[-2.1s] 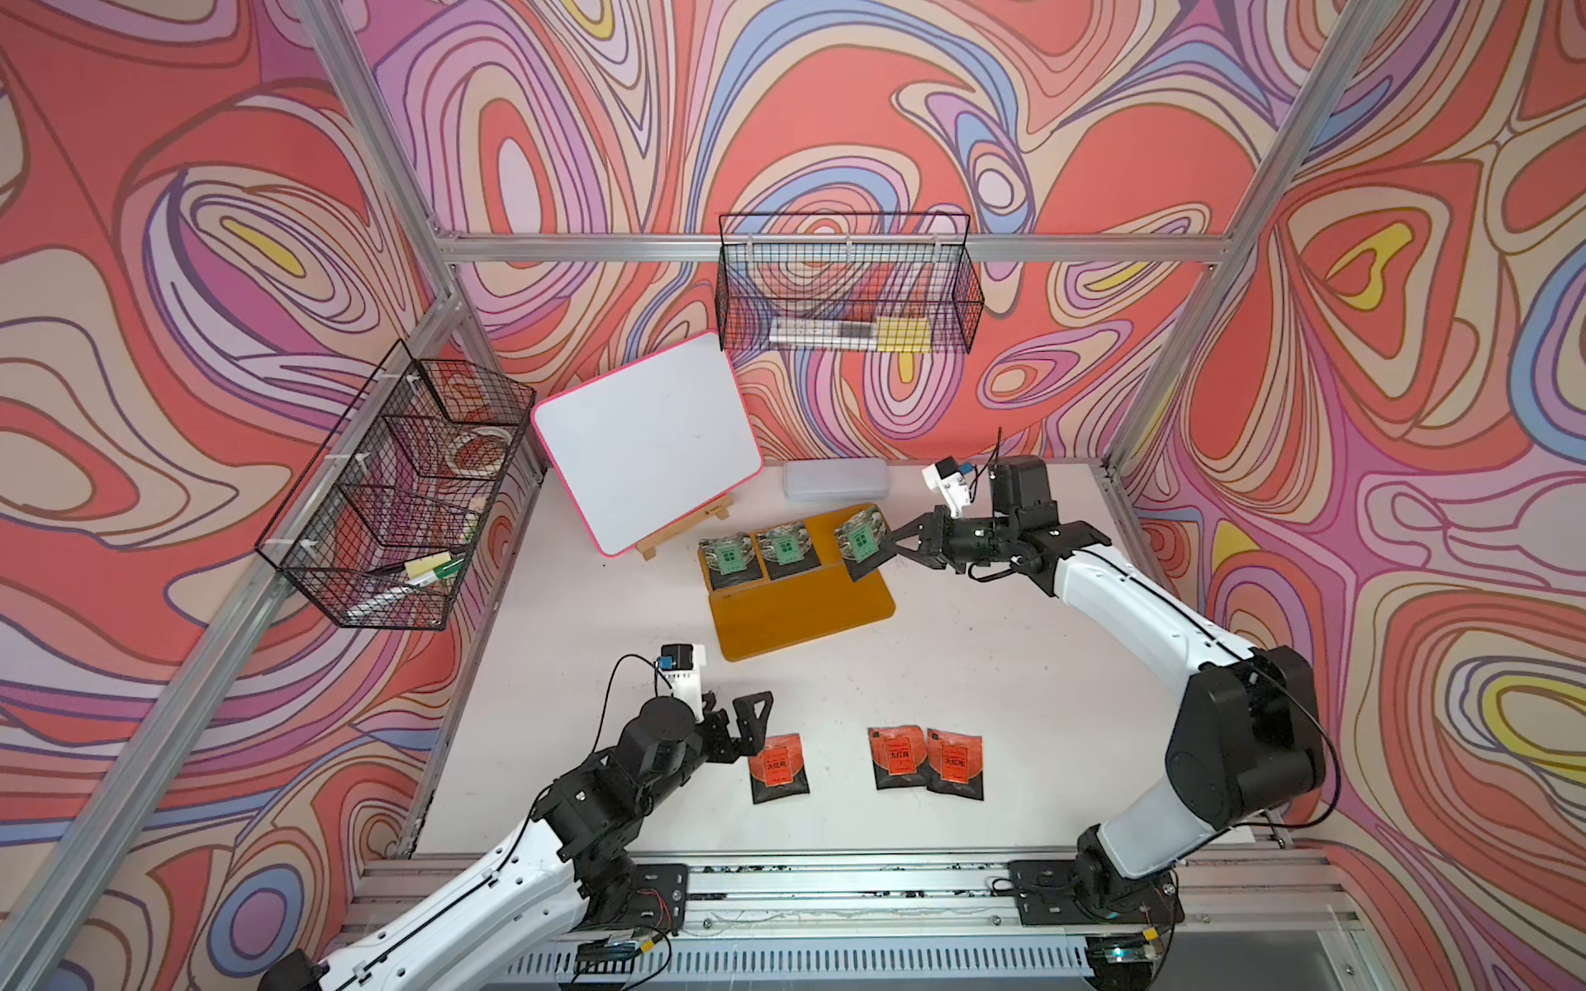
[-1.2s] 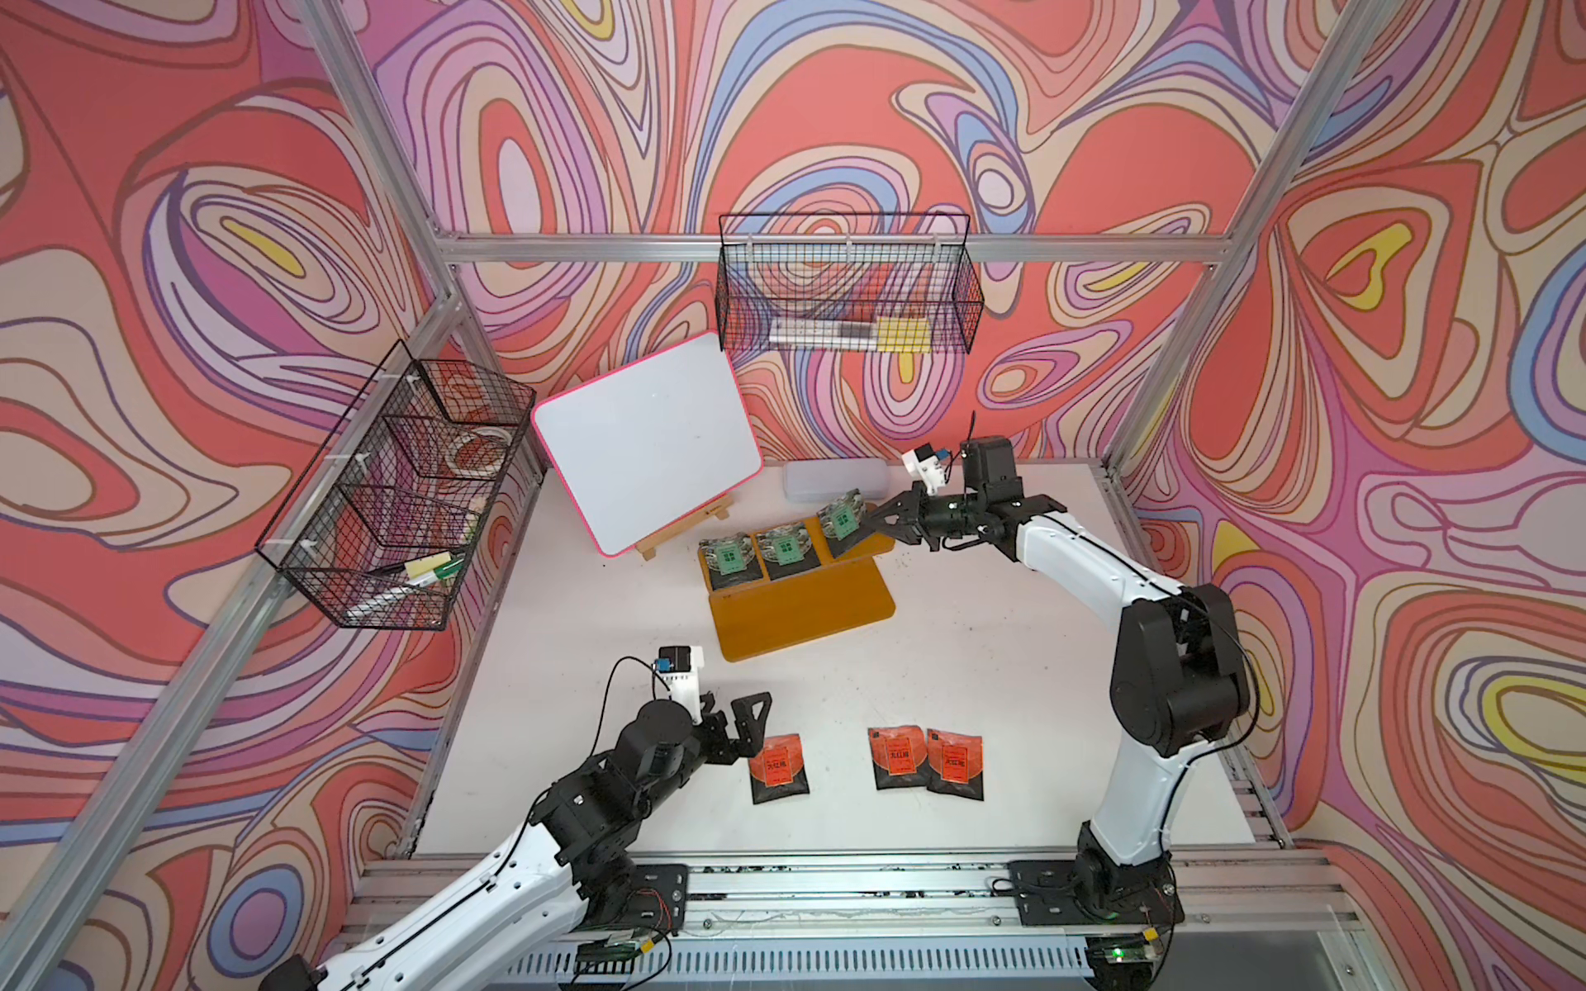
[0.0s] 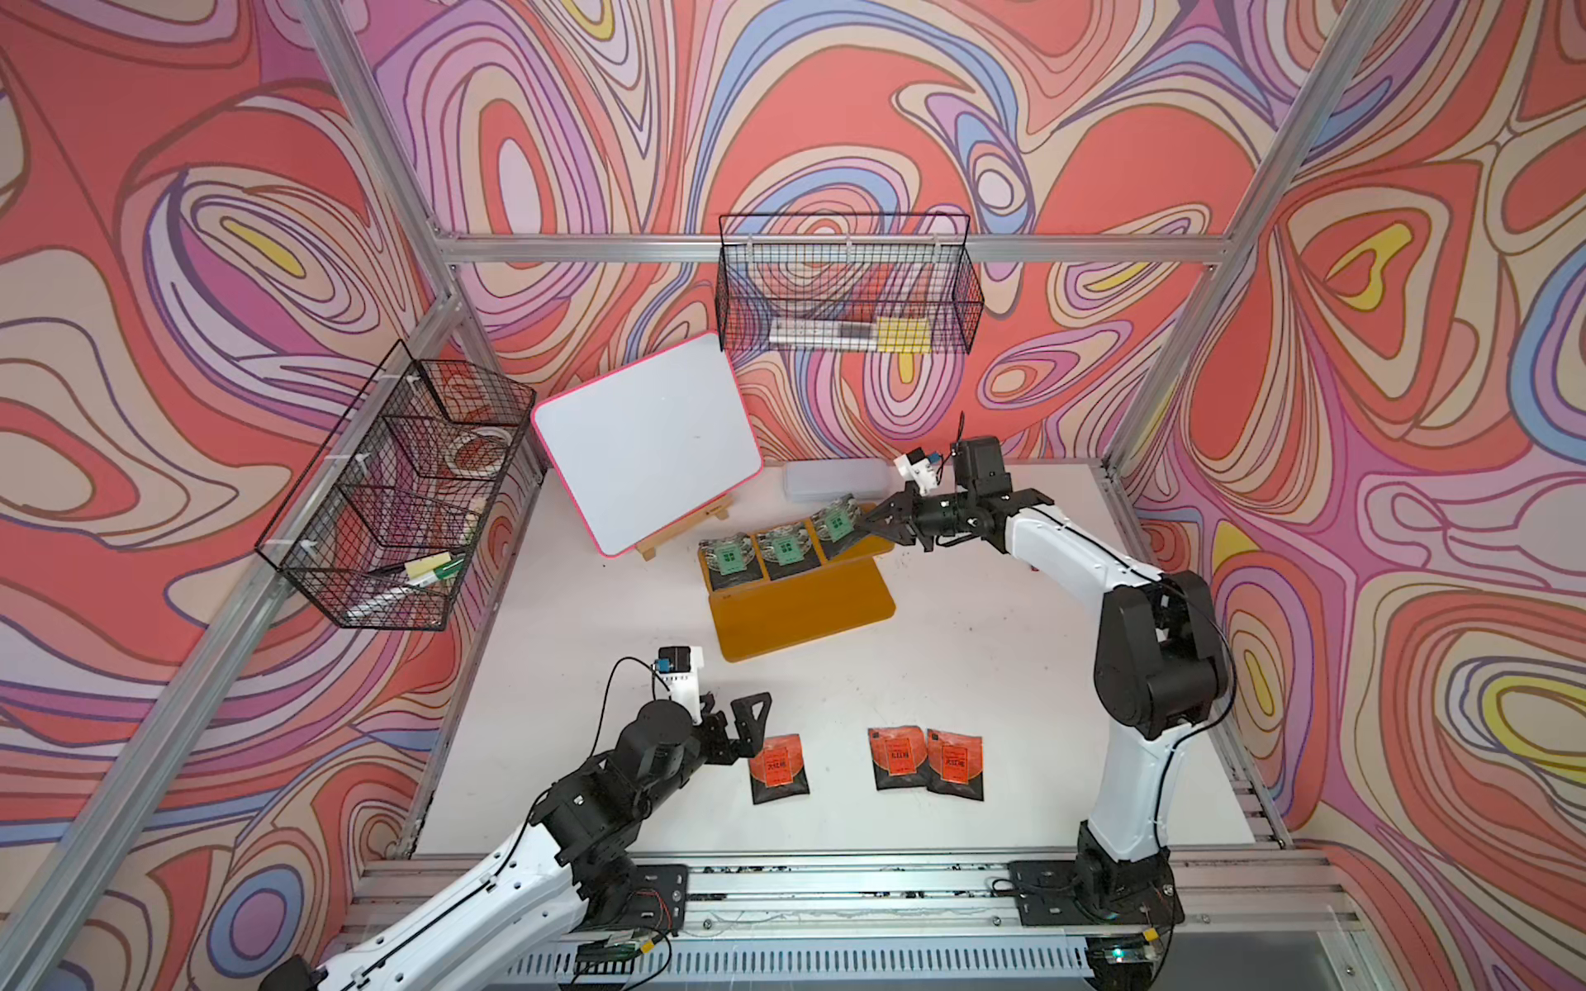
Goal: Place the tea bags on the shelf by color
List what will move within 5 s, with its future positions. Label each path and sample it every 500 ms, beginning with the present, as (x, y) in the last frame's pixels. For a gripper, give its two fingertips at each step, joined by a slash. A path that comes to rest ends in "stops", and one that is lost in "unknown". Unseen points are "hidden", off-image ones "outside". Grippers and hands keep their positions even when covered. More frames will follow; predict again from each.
red tea bag: (778, 768) (778, 768) (778, 768) (778, 768) (778, 768) (778, 768) (778, 768) (786, 766) (795, 763) (804, 760) (808, 755)
robot's left gripper: (714, 698)/(768, 697) (713, 699)/(768, 698) (713, 699)/(768, 698) (713, 700)/(768, 699) (713, 703)/(768, 700) (717, 727)/(772, 717) (730, 765)/(784, 754) (740, 776)/(792, 764) (761, 776)/(808, 767) (783, 775)/(827, 769) (795, 773)/(839, 768)
robot's right gripper: (858, 522)/(860, 524) (857, 525)/(862, 531) (861, 521)/(867, 527) (868, 530)/(875, 536) (880, 528)/(890, 533) (906, 568)/(947, 583) (916, 628)/(960, 644) (877, 688)/(912, 700) (866, 713)/(896, 728) (850, 741)/(872, 754) (847, 749)/(867, 762)

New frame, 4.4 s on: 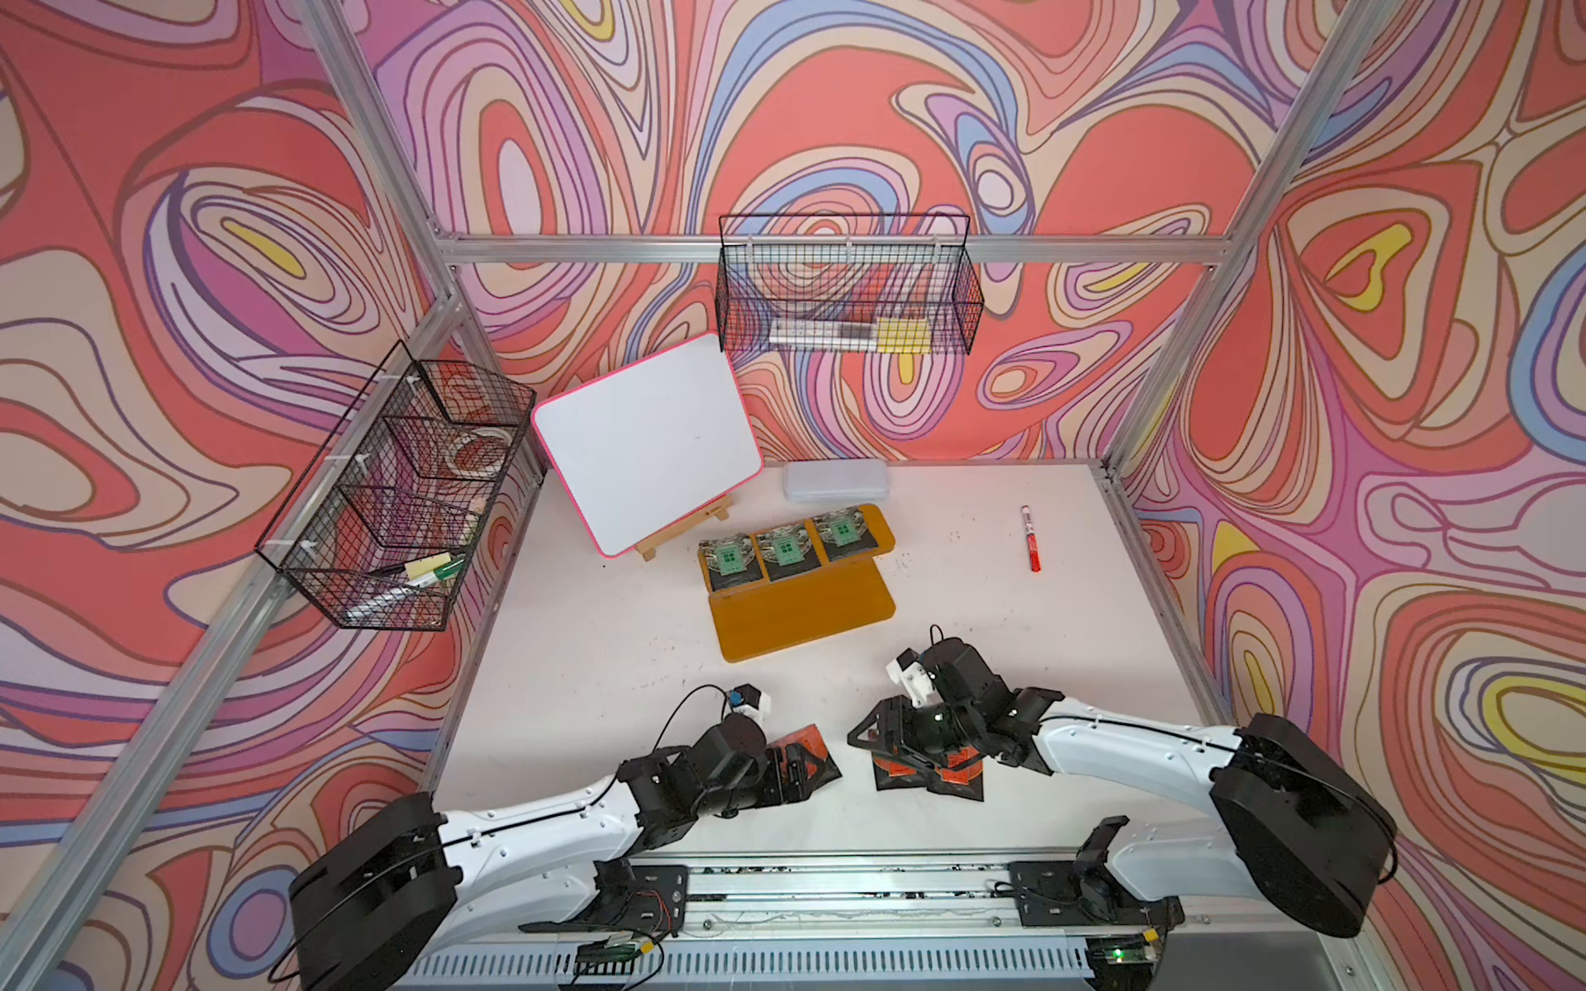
robot's left gripper: (778, 776)/(823, 768) (794, 773)/(839, 767) (795, 773)/(839, 767) (795, 773)/(840, 767) (798, 772)/(842, 767) (775, 768)/(824, 760) (764, 756)/(814, 749) (784, 742)/(835, 738) stops

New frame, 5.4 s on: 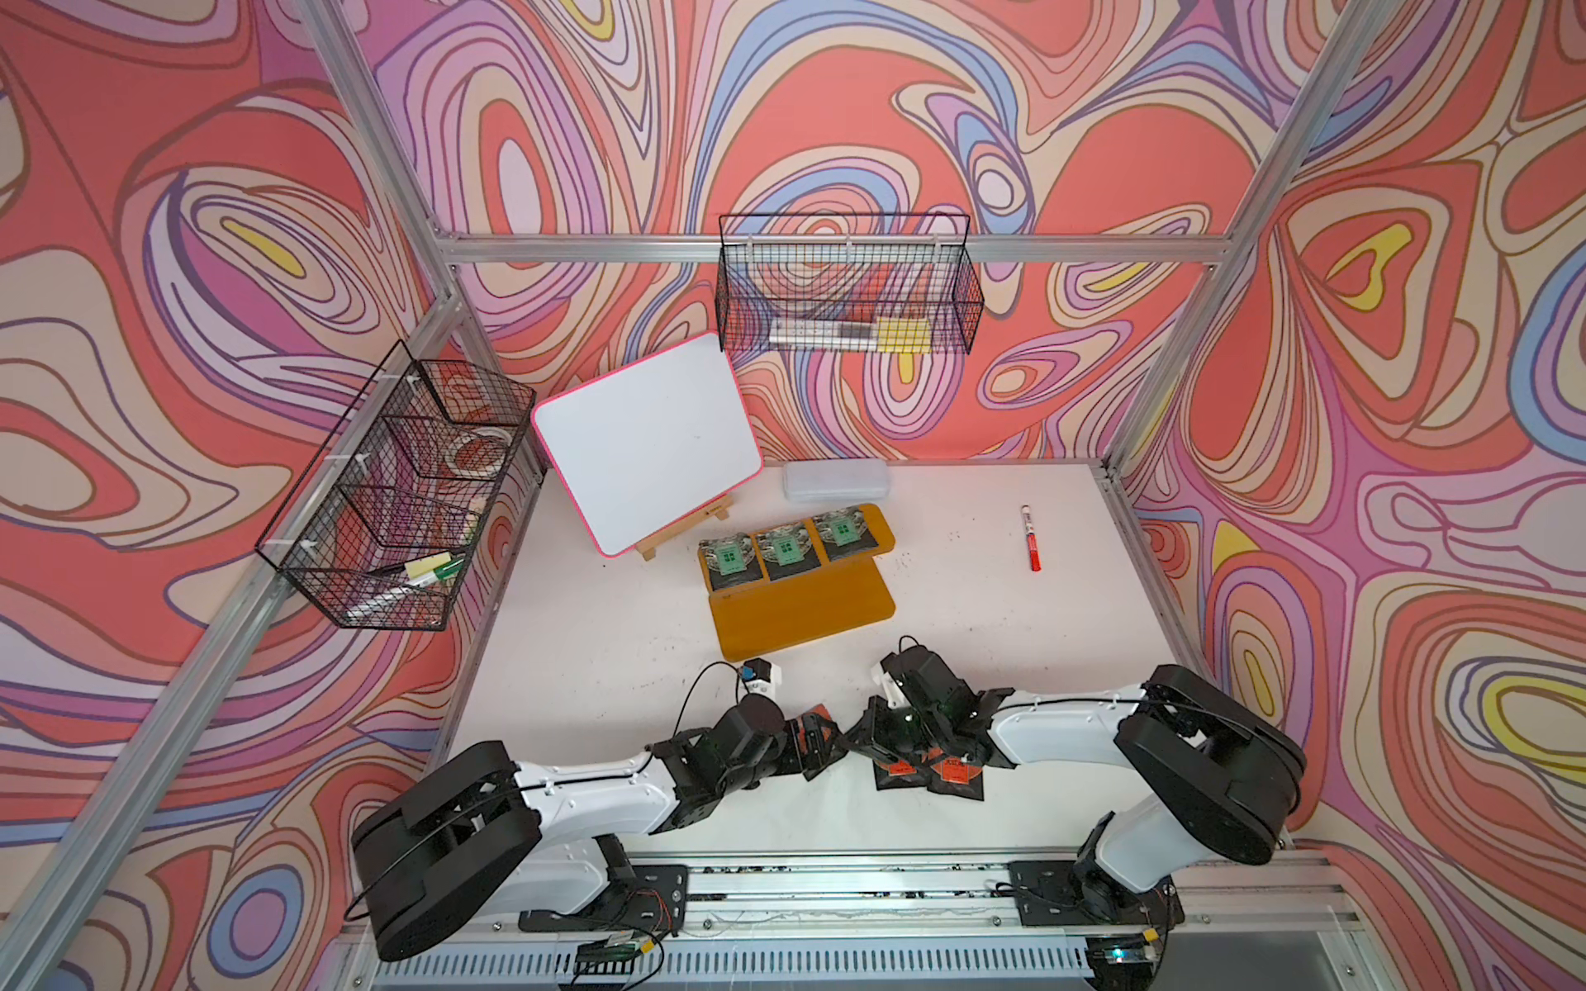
red tea bag: (813, 741) (805, 719) (797, 695) (780, 665) (766, 650) (753, 638) stops
robot's left gripper: (788, 737)/(836, 730) (772, 724)/(821, 713) (722, 699)/(779, 688) (685, 697)/(746, 685) (680, 701)/(741, 689) stops
robot's right gripper: (843, 744)/(844, 744) (839, 737)/(841, 737) (823, 697)/(824, 698) (797, 668)/(798, 669) (785, 654)/(787, 655) (776, 641)/(777, 642) (770, 636)/(770, 637) (768, 630)/(769, 631) (770, 632)/(772, 636) (770, 628)/(775, 636) (779, 632)/(786, 642)

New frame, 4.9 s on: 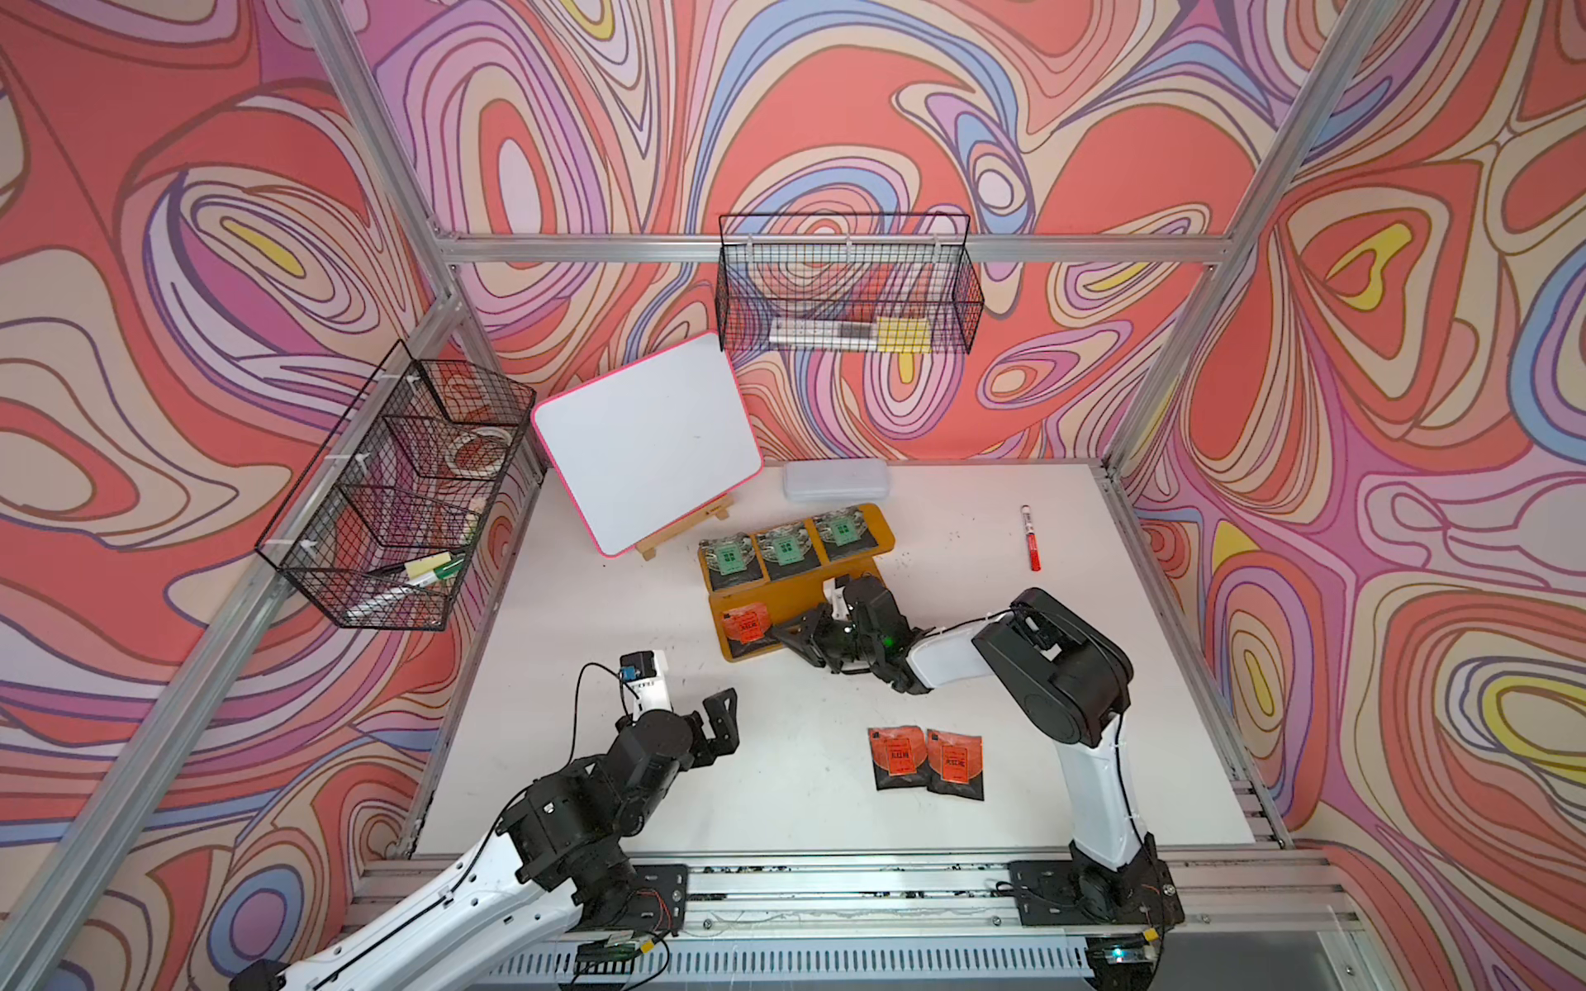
robot's left gripper: (672, 705)/(734, 693) (704, 703)/(763, 698) (779, 721)/(831, 725) (824, 741)/(878, 746) (859, 743)/(913, 748) (871, 756)/(924, 762) stops
robot's right gripper: (775, 630)/(781, 639) (807, 639)/(815, 648) (863, 658)/(884, 670) (910, 720)/(935, 732) (926, 769)/(949, 783) (921, 770)/(940, 783) (918, 768)/(935, 781) (917, 766)/(930, 777) (916, 759)/(925, 767) stops

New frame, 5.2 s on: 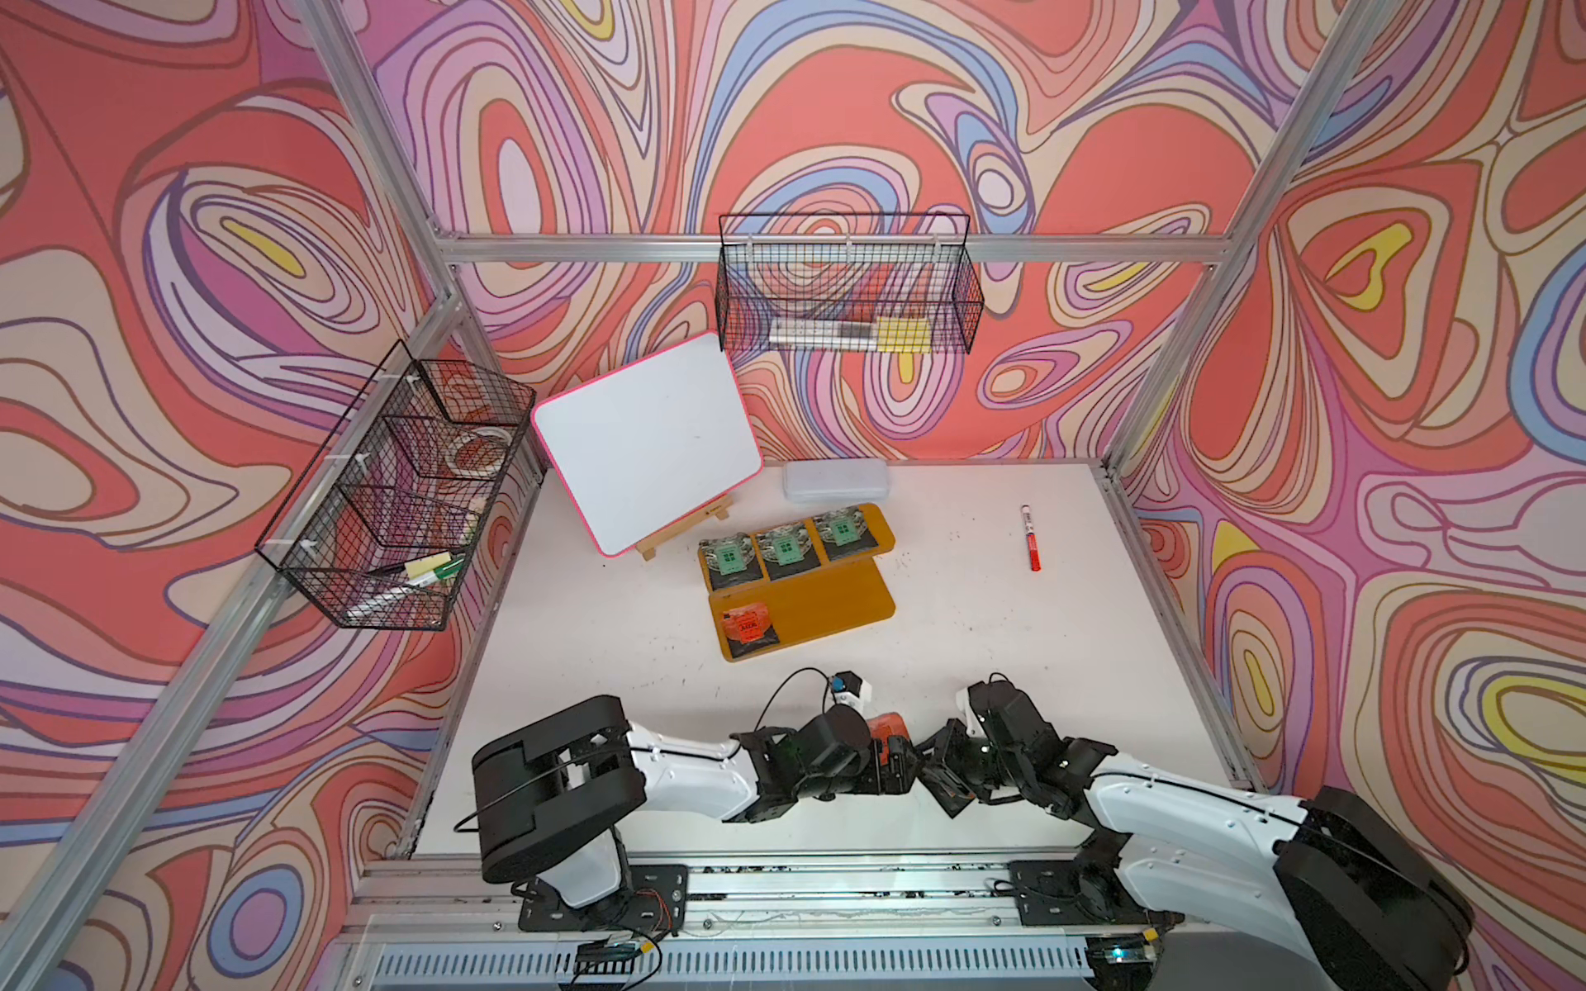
red tea bag: (887, 743) (887, 743) (886, 742) (879, 727) (868, 703) (848, 664) (834, 642) (825, 627) (817, 621) (808, 616) (802, 614)
robot's left gripper: (871, 763)/(923, 762) (871, 763)/(923, 763) (871, 763)/(923, 763) (859, 752)/(913, 751) (805, 711)/(864, 711) (745, 705)/(809, 704) (715, 699)/(782, 697) stops
robot's right gripper: (910, 756)/(918, 763) (911, 750)/(917, 756) (907, 747)/(910, 750) (906, 741)/(907, 742) (892, 705)/(893, 706) (870, 664)/(872, 665) (856, 640)/(857, 641) (847, 628)/(847, 629) (835, 626)/(835, 627) (828, 618)/(828, 619) (823, 618)/(824, 619)

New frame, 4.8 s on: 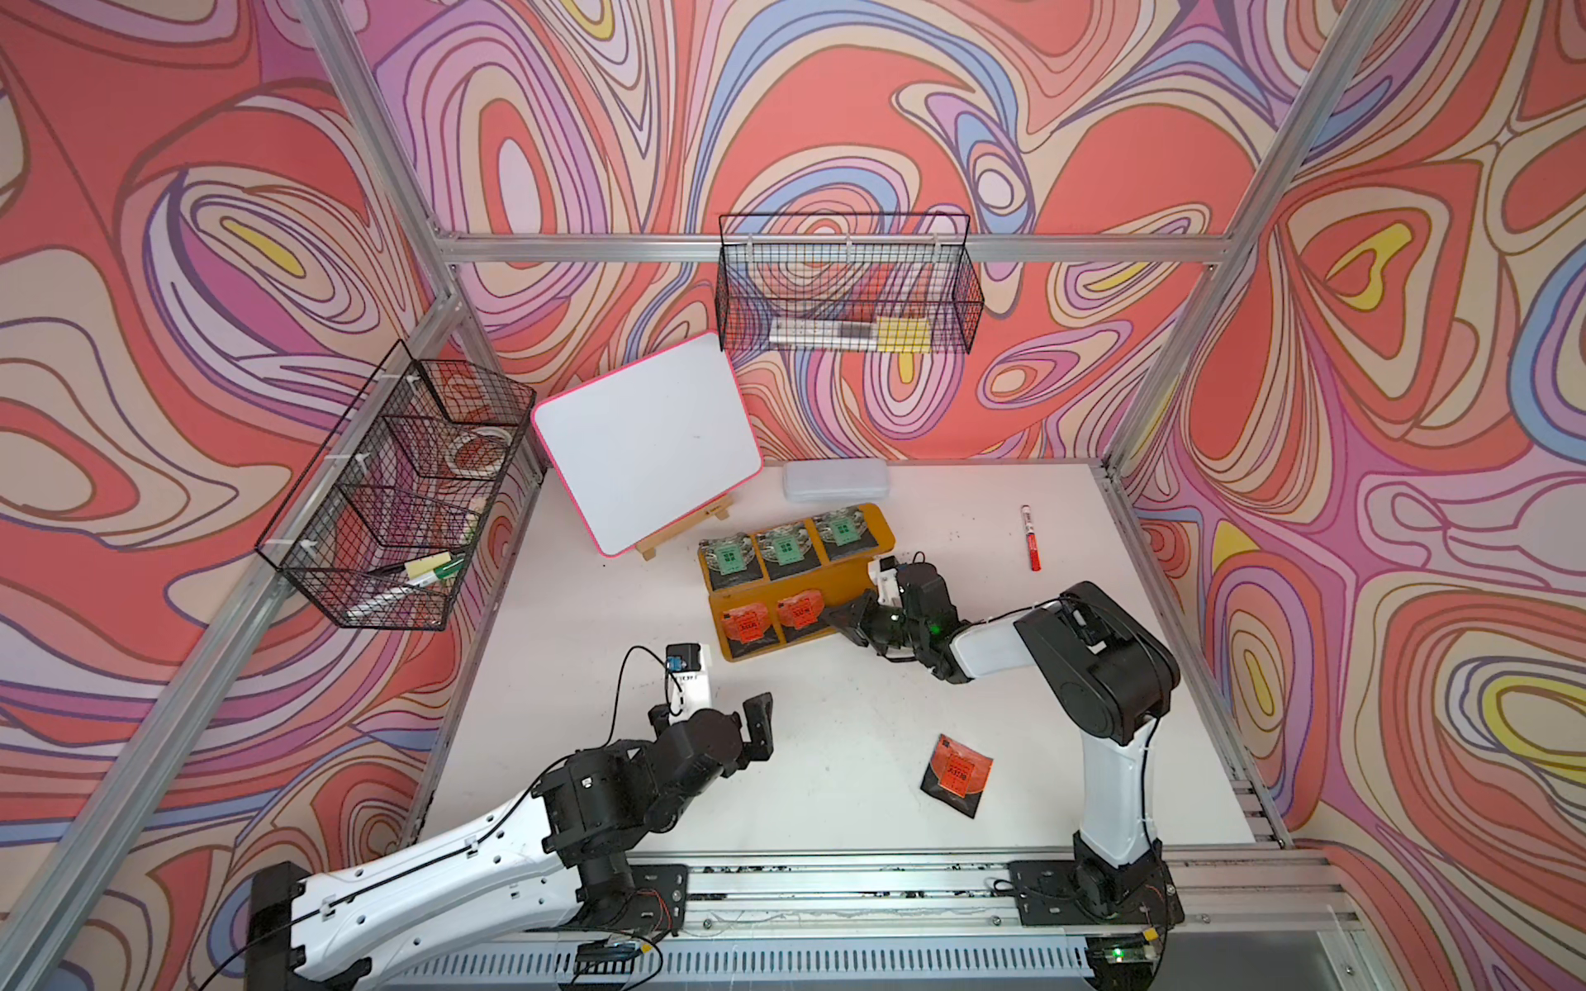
robot's left gripper: (703, 700)/(770, 697) (703, 700)/(769, 697) (698, 707)/(765, 704) (698, 707)/(765, 704) (698, 707)/(764, 704) (699, 708)/(765, 705) (728, 704)/(792, 707) (804, 716)/(864, 730) (838, 722)/(897, 739) (842, 729)/(901, 747) (854, 733)/(913, 751)
robot's right gripper: (823, 615)/(824, 616) (821, 616)/(822, 617) (821, 617)/(822, 618) (820, 617)/(824, 621) (821, 615)/(826, 621) (825, 618)/(829, 623) (842, 621)/(848, 627) (894, 650)/(909, 661) (945, 717)/(970, 735) (965, 761)/(994, 781) (962, 772)/(989, 791)

